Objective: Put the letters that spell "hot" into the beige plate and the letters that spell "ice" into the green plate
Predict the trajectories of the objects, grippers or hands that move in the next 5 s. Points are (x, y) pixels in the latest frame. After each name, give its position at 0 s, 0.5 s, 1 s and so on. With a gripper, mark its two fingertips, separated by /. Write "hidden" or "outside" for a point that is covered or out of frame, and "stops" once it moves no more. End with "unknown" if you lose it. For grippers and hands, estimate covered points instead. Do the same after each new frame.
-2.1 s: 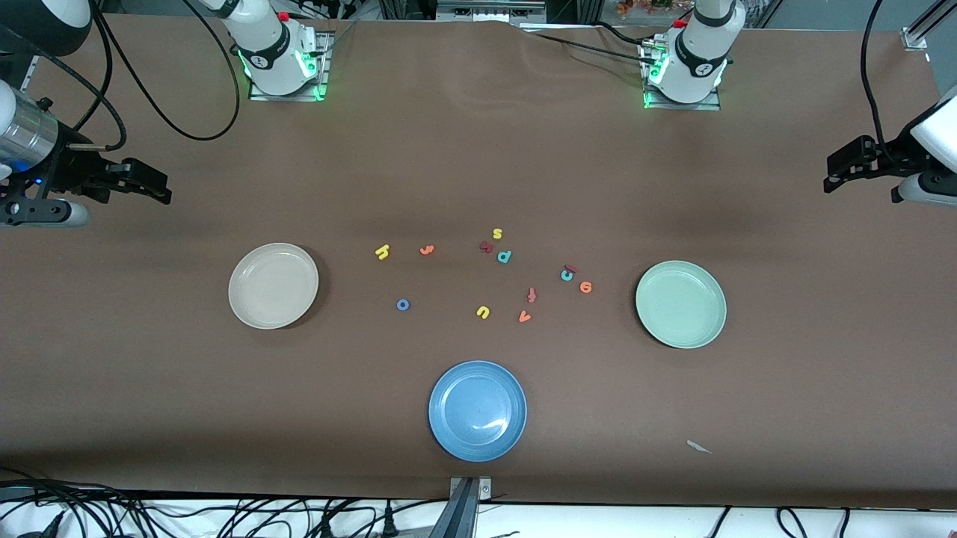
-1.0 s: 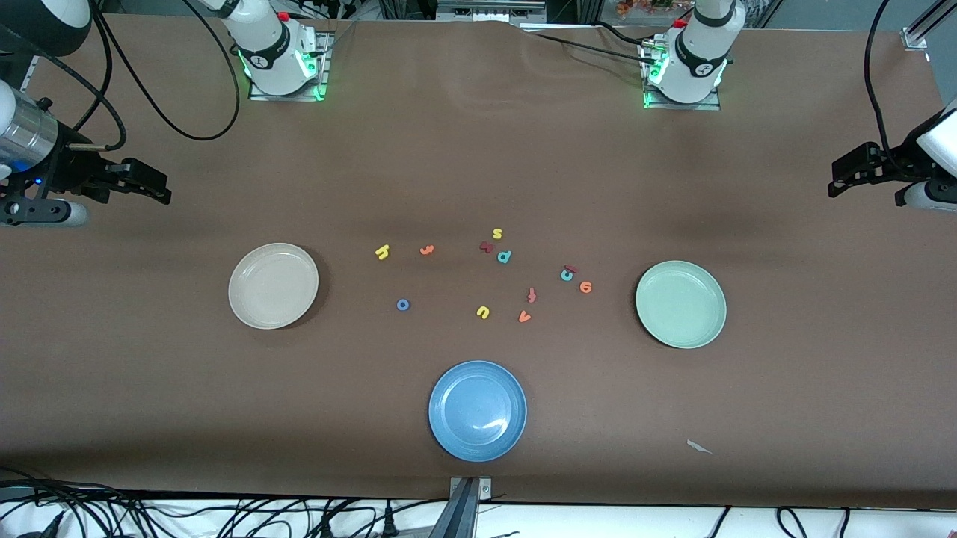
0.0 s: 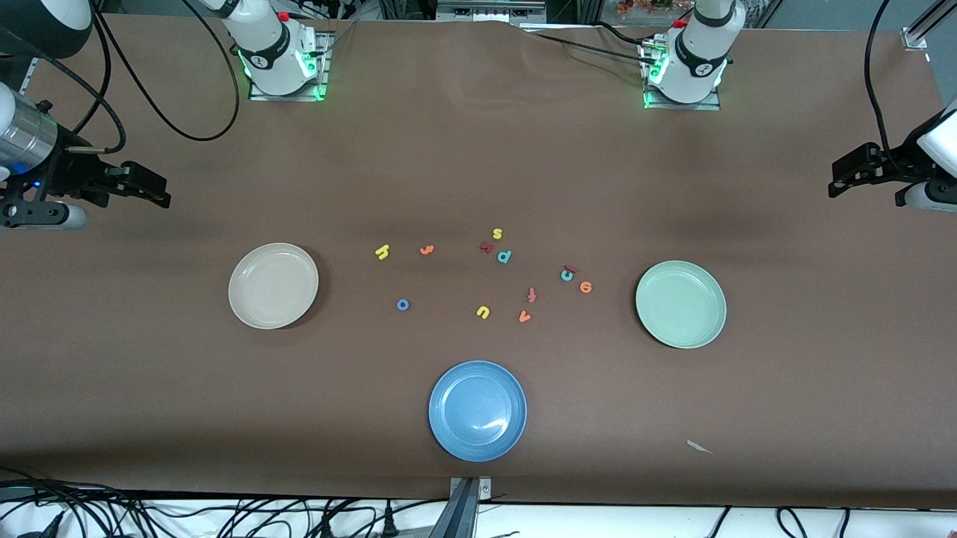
robot's left gripper: (832, 192)/(894, 199) (835, 192)/(897, 200) (831, 194)/(892, 202) (827, 194)/(889, 203) (825, 194)/(886, 203) (818, 194)/(880, 204) (817, 196)/(878, 206) (809, 196)/(869, 208) (806, 200)/(865, 211) (806, 200)/(865, 211) (792, 201)/(851, 214)

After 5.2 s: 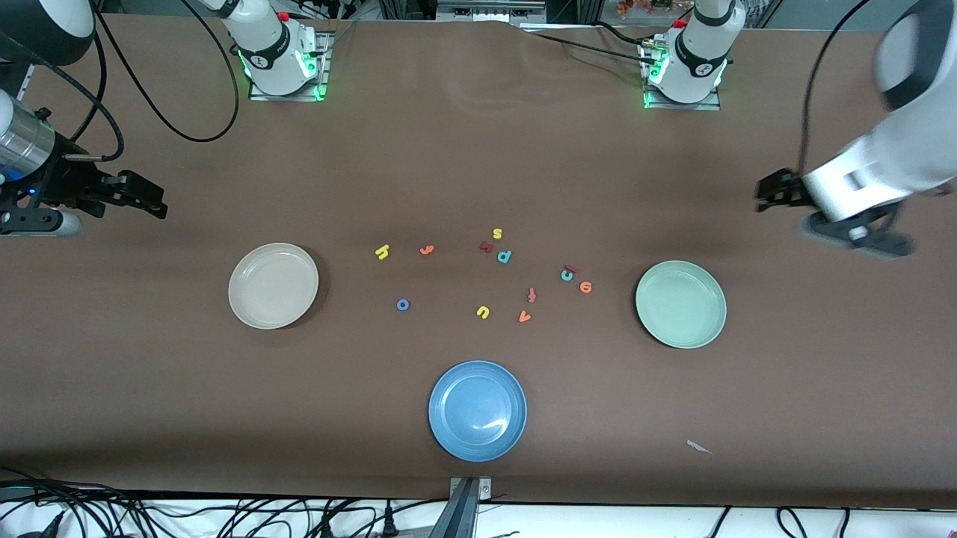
robot's left gripper: (754, 209)/(809, 225) (640, 260)/(684, 281) (586, 272)/(629, 287) (582, 282)/(622, 295) (575, 282)/(612, 295) (578, 279)/(608, 289) (579, 280)/(606, 289) (577, 281)/(592, 286) (579, 281)/(589, 285) (589, 287)/(601, 291) (638, 301)/(650, 304)
robot's right gripper: (106, 214)/(163, 215) (106, 214)/(163, 215) (107, 215)/(164, 216) (120, 222)/(175, 223) (167, 228)/(218, 237) (237, 234)/(281, 249) (305, 236)/(340, 254) (349, 233)/(378, 254) (363, 238)/(391, 260) (363, 243)/(390, 263) (368, 248)/(387, 262)

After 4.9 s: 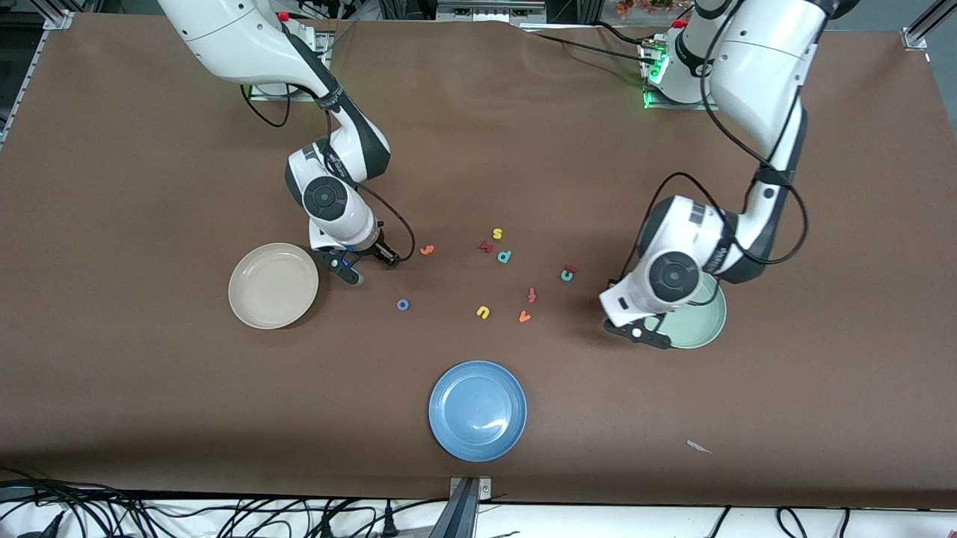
robot's left gripper: (628, 298)/(640, 301) (657, 304)/(669, 308) (658, 306)/(669, 309) (648, 306)/(681, 317) (622, 295)/(662, 312) (588, 281)/(625, 302) (562, 265)/(596, 287) (555, 265)/(580, 282) (559, 268)/(574, 279) (561, 272)/(570, 278) (574, 285)/(584, 292)
robot's right gripper: (366, 247)/(387, 262) (373, 252)/(386, 261) (377, 255)/(384, 260) (359, 262)/(368, 266) (297, 262)/(308, 265) (260, 277)/(272, 277) (270, 280)/(306, 284) (320, 267)/(356, 281) (364, 253)/(393, 277) (395, 250)/(419, 277) (406, 244)/(429, 271)

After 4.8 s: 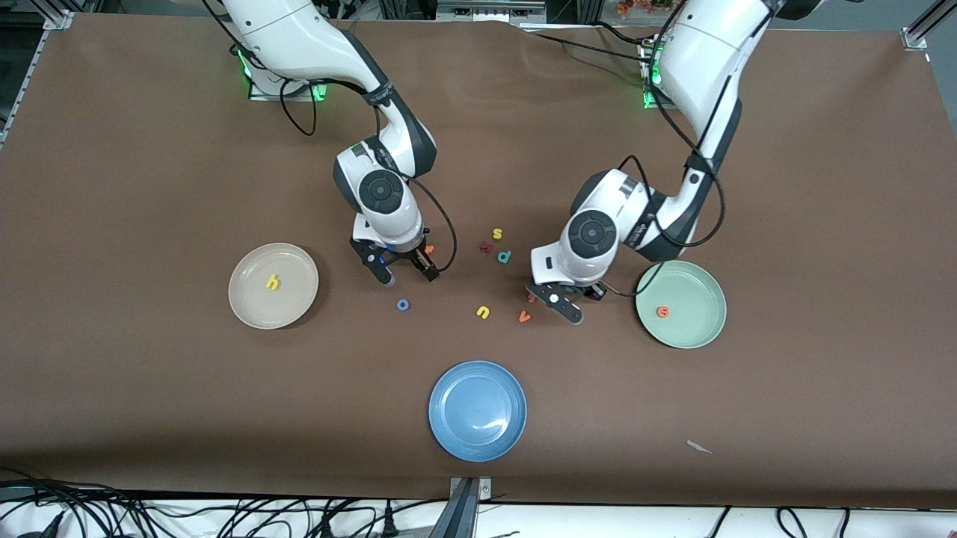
orange letter t: (428, 250) hidden hidden hidden hidden (428, 250) (428, 250) hidden hidden hidden (286, 279)
robot's left gripper: (567, 281)/(576, 288) (592, 294)/(602, 301) (638, 305)/(649, 310) (687, 312)/(699, 317) (690, 304)/(701, 309) (676, 301)/(712, 318) (635, 290)/(677, 305) (596, 273)/(638, 276) (580, 271)/(621, 265) (575, 274)/(613, 261) (564, 280)/(595, 257)
robot's right gripper: (402, 247)/(425, 274) (413, 239)/(435, 266) (415, 239)/(437, 264) (420, 245)/(434, 262) (423, 248)/(433, 259) (424, 250)/(431, 257) (425, 252)/(430, 257) (391, 260)/(397, 265) (329, 270)/(336, 273) (283, 266)/(291, 268) (263, 273)/(276, 275)

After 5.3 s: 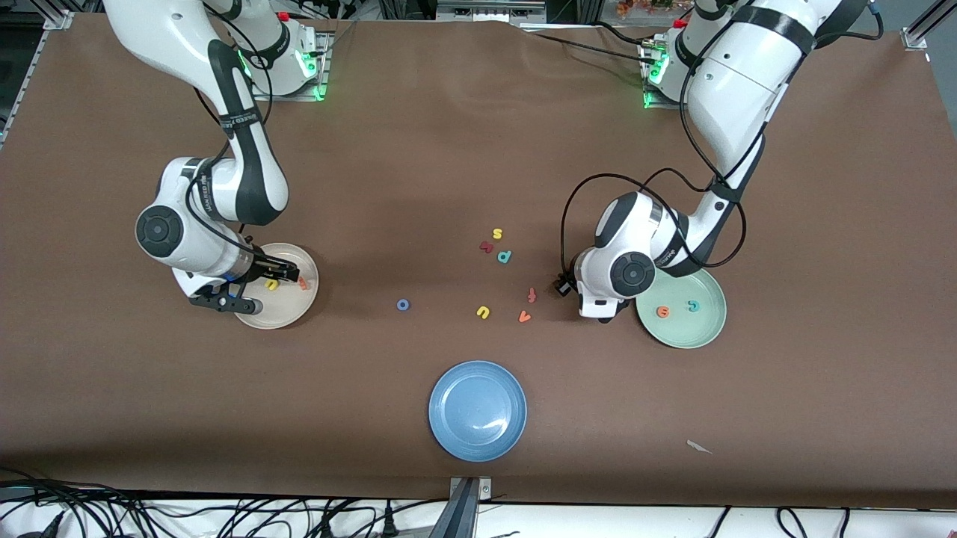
robot's left gripper: (560, 276)/(578, 259) (563, 273)/(571, 266) (565, 271)/(567, 268) (582, 275)/(585, 273) (637, 293)/(641, 291) (674, 291)/(678, 290) (657, 292)/(679, 284) (654, 301)/(696, 290) (659, 300)/(705, 301) (696, 291)/(748, 303) (742, 266)/(802, 278)
robot's right gripper: (258, 273)/(289, 278) (299, 280)/(339, 286) (343, 287)/(383, 290) (369, 291)/(408, 292) (375, 303)/(413, 304) (387, 301)/(419, 300) (387, 302)/(415, 302) (390, 303)/(411, 303) (391, 304)/(408, 304) (394, 304)/(406, 304) (387, 306)/(398, 306)

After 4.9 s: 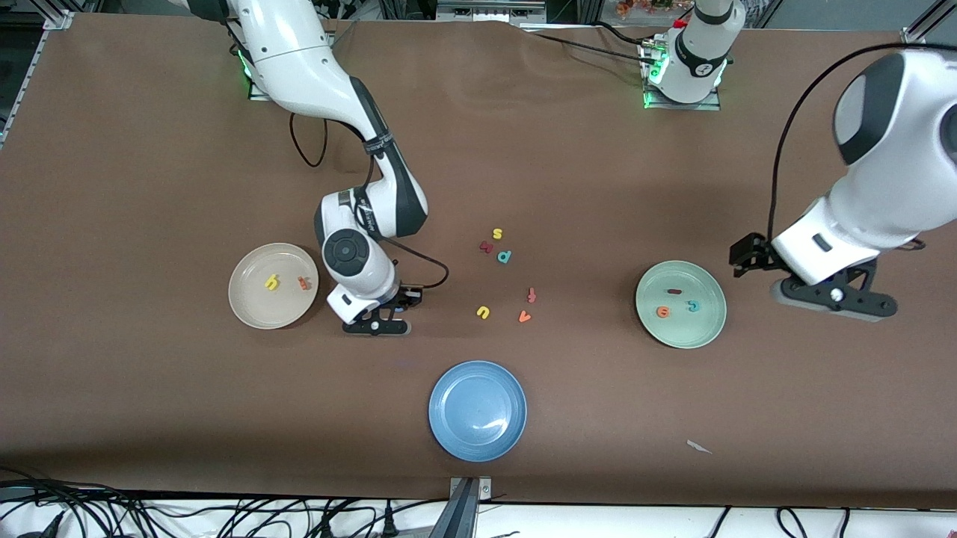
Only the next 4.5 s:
robot's left gripper: (739, 269)/(799, 281) (760, 224)/(820, 238) (775, 197)/(836, 212) (769, 187)/(830, 200) (761, 180)/(821, 191) (764, 179)/(826, 188) stops
robot's right gripper: (389, 305)/(400, 305) (340, 306)/(353, 305) (278, 293)/(290, 291) (265, 291)/(288, 288) (264, 290)/(306, 285) (280, 284)/(323, 284) (287, 280)/(330, 279) (234, 272)/(279, 272) (165, 243)/(216, 241) (131, 209)/(186, 206)

